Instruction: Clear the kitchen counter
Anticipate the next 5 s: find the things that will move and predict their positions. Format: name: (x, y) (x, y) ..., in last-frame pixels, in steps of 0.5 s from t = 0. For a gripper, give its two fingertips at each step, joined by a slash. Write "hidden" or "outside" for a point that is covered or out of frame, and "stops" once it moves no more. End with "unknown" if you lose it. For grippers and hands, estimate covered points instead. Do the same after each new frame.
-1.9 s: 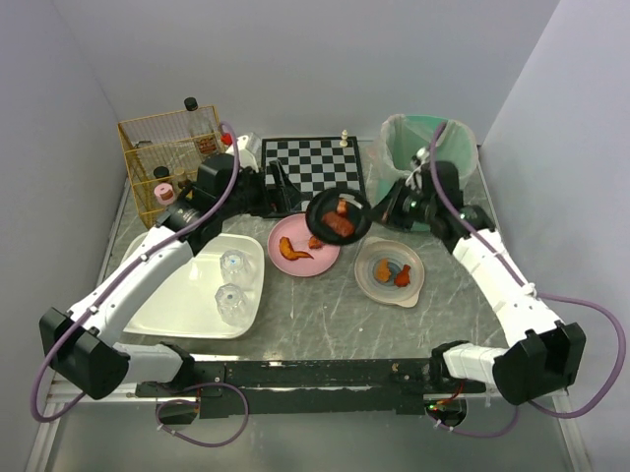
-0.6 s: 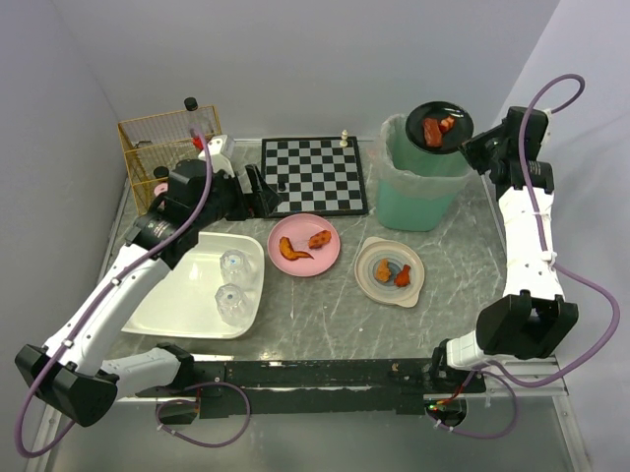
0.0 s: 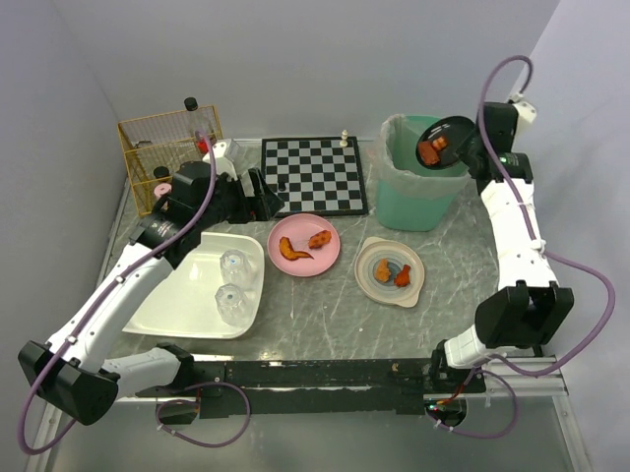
black plate: (446, 143) hidden (430, 125) (381, 149) (333, 174) (326, 183) (309, 192) (201, 221) (165, 261) (165, 272) (166, 279)
robot's left gripper: (252, 203)/(282, 202) (252, 203)/(283, 201) (255, 200)/(284, 199) (259, 174)/(282, 176) (278, 180)/(298, 184) (293, 184)/(304, 186) (292, 190)/(292, 190) (187, 229)/(188, 229) (152, 281)/(152, 281) (164, 296)/(164, 294) (154, 296)/(154, 292)
robot's right gripper: (470, 151)/(470, 151) (454, 130)/(454, 130) (461, 129)/(461, 129) (416, 125)/(416, 125) (364, 169)/(364, 169) (353, 176)/(353, 176) (349, 179)/(361, 180) (366, 181)/(380, 186) (360, 185)/(372, 190) stops

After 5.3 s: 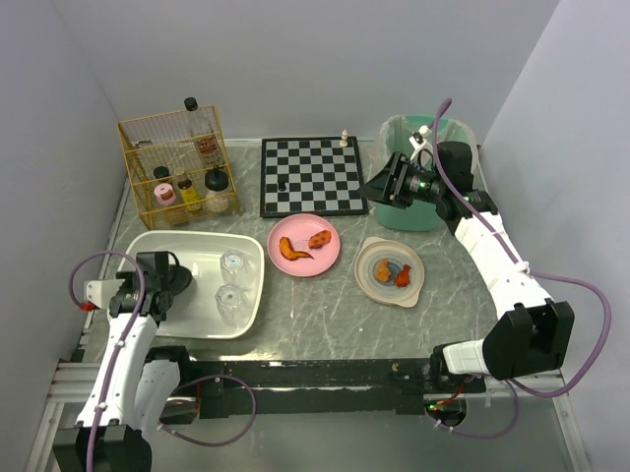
pink plate: (303, 245) (303, 245) (303, 245) (301, 245) (300, 246) (301, 244) (316, 231) (329, 181) (362, 136) (417, 126) (456, 123)
curved orange chicken wing: (292, 251) (292, 251) (292, 251) (291, 252) (289, 253) (289, 252) (303, 241) (313, 193) (346, 159) (396, 147) (431, 142)
oval orange chicken piece: (320, 239) (320, 239) (320, 239) (317, 238) (314, 238) (314, 235) (330, 223) (346, 172) (378, 140) (427, 144) (461, 147)
robot's left gripper: (150, 302)/(150, 281) (153, 308)/(154, 273) (158, 268)/(171, 235) (170, 245)/(189, 217) (174, 239)/(193, 213) (175, 240)/(194, 214) (176, 240)/(195, 214) (180, 240)/(199, 215) (184, 243)/(203, 218) (188, 242)/(207, 218) (190, 245)/(209, 222)
robot's right gripper: (358, 190)/(369, 195) (359, 190)/(370, 195) (344, 221)/(359, 224) (331, 247)/(346, 249) (329, 256)/(340, 257) (330, 250)/(330, 250) (346, 246)/(346, 246) (363, 187)/(363, 187) (405, 145)/(405, 145) (460, 145)/(460, 145) (492, 148)/(492, 148)

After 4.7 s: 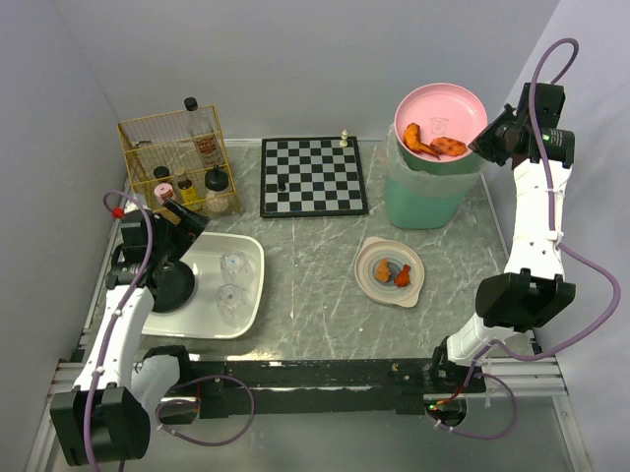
pink plate: (441, 122) (468, 124) (467, 125) (447, 131) (450, 126) (465, 107) (462, 101) (440, 92) (396, 111) (344, 140) (306, 160)
curved orange chicken wing: (417, 142) (442, 142) (443, 145) (430, 154) (426, 161) hidden hidden hidden hidden hidden hidden
oval orange chicken piece: (448, 147) (472, 147) (471, 147) (449, 157) (444, 157) (454, 142) hidden hidden hidden hidden hidden
robot's left gripper: (188, 242)/(207, 219) (190, 245)/(210, 221) (193, 243)/(212, 220) (192, 241)/(212, 219) (192, 240)/(211, 218) (192, 240)/(211, 218) (192, 240)/(212, 218) (191, 235)/(211, 213) (196, 207)/(215, 191) (231, 186)/(250, 182) (250, 188)/(271, 183)
robot's right gripper: (473, 146)/(473, 146) (502, 148)/(502, 148) (501, 142)/(501, 142) (488, 135)/(488, 135) (473, 124)/(473, 124) (484, 109)/(484, 109) (478, 102)/(478, 102) (468, 104)/(468, 104) (439, 103)/(439, 103) (360, 149)/(360, 149) (346, 157)/(346, 157)

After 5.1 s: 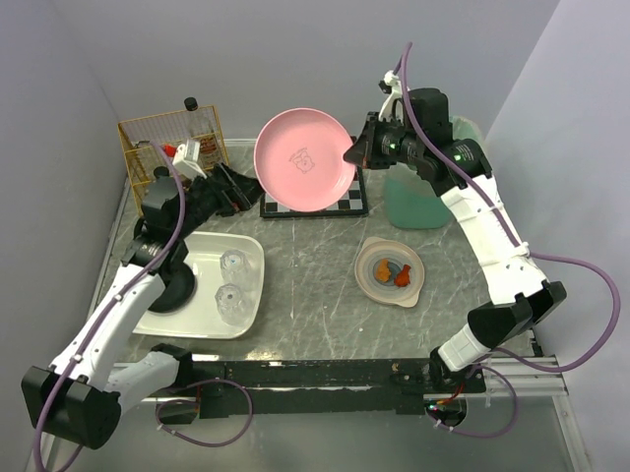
pink plate: (305, 159) (302, 165) (298, 169) (292, 176) (263, 193) (193, 225) (173, 253) (167, 267) (165, 274) (168, 278) (168, 278)
robot's left gripper: (248, 187)/(269, 182) (235, 181)/(258, 176) (247, 184)/(268, 178) (260, 182)/(261, 182) (246, 196)/(248, 196) (174, 250)/(175, 249) (166, 280)/(166, 278) (155, 291)/(155, 289) (150, 303)/(150, 289) (149, 309)/(148, 273) (121, 261)/(126, 224)
robot's right gripper: (346, 157)/(346, 157) (352, 159)/(352, 159) (335, 164)/(335, 164) (330, 167)/(330, 167) (337, 171)/(356, 172) (362, 171)/(380, 175) (359, 173)/(377, 177) (357, 175)/(374, 178) (357, 174)/(374, 177) (357, 175)/(373, 179) (367, 195)/(384, 201)

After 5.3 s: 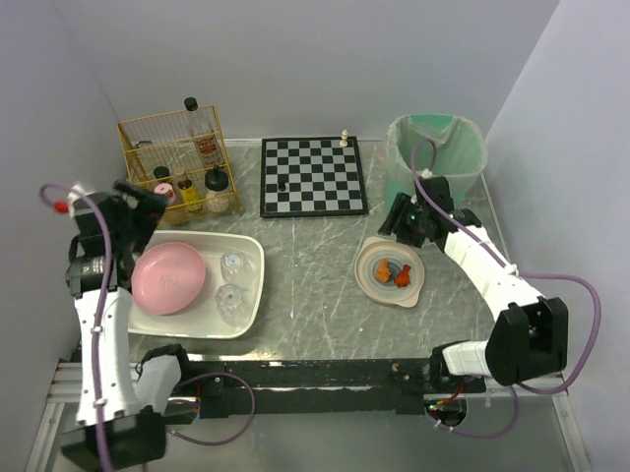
beige plate with handles: (389, 271) (389, 271) (389, 271) (388, 271) (387, 273) (387, 277) (382, 262) (378, 259) (377, 255) stops
golden fried chicken piece: (383, 270) (383, 270) (383, 270) (382, 269) (381, 271) (380, 274) (375, 261) (371, 258) (370, 254) stops
red drumstick: (403, 276) (403, 276) (403, 276) (402, 276) (400, 278) (399, 281) (396, 266) (393, 263) (392, 259) stops
robot's left gripper: (148, 229)/(164, 197) (231, 208)/(259, 190) (261, 206)/(288, 193) (271, 207)/(297, 194) (274, 210)/(300, 198) (296, 223)/(323, 215) (321, 236)/(347, 233) (336, 248)/(356, 245) (344, 250)/(353, 249) (346, 249)/(350, 249) (346, 253)/(349, 252)
robot's right gripper: (381, 231)/(398, 239) (410, 267)/(427, 279) (410, 285)/(423, 298) (412, 288)/(418, 295) (414, 290)/(414, 290) (413, 297)/(413, 297) (411, 280)/(411, 280) (406, 274)/(407, 275) (406, 272)/(407, 272) (404, 269)/(405, 270) (403, 265)/(409, 269)

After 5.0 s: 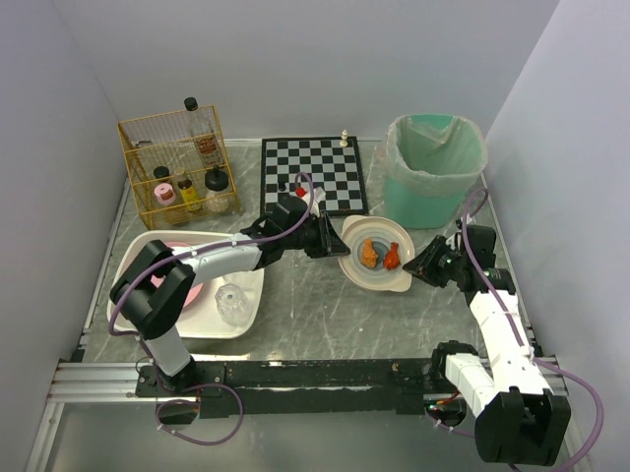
beige plate with handles: (376, 254) (374, 260) (373, 259) (371, 253) (370, 252) (366, 253) (368, 247) (386, 208) (416, 165) (448, 143) (464, 137)
golden fried chicken piece: (368, 253) (366, 259) (365, 257) (362, 251) (360, 250) (357, 253) (358, 246) (374, 206) (406, 160) (438, 137) (453, 131)
red drumstick: (391, 257) (389, 264) (389, 263) (386, 256) (384, 254) (380, 256) (382, 250) (398, 213) (427, 172) (457, 151) (471, 143)
robot's left gripper: (346, 252)/(349, 251) (344, 257)/(348, 256) (343, 254)/(346, 253) (341, 249)/(344, 247) (340, 249)/(343, 248) (337, 250)/(345, 246) (330, 241)/(346, 234) (304, 217)/(321, 209) (304, 219)/(321, 211) stops
robot's right gripper: (404, 266)/(408, 270) (404, 257)/(413, 263) (403, 250)/(413, 257) (392, 248)/(401, 254) (389, 247)/(394, 250) (388, 247)/(391, 250) (390, 243)/(393, 247) (407, 206)/(410, 211) (441, 169)/(442, 176) (470, 153)/(472, 161) (485, 143)/(488, 151)

